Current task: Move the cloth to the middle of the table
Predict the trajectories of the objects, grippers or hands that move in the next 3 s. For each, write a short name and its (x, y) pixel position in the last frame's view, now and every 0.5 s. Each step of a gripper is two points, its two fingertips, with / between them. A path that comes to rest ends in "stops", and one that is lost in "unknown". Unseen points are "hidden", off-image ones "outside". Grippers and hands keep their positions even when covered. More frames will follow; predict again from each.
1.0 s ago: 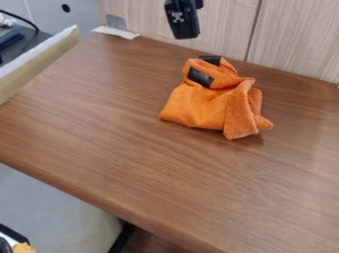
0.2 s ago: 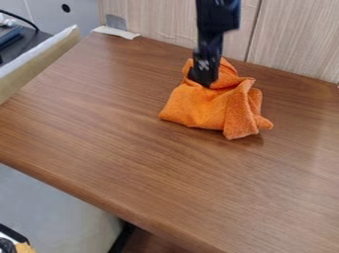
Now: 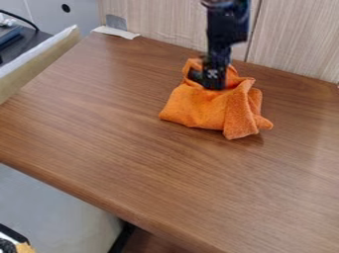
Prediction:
orange cloth: (216, 100) (216, 101) (215, 102) (175, 92) (135, 81) (119, 76) (119, 76)
black robot gripper: (206, 88)/(222, 89) (204, 109)/(219, 110) (202, 118)/(217, 119) (162, 107)/(177, 107) (122, 96)/(136, 95) (105, 86)/(119, 85) (100, 67)/(115, 65)

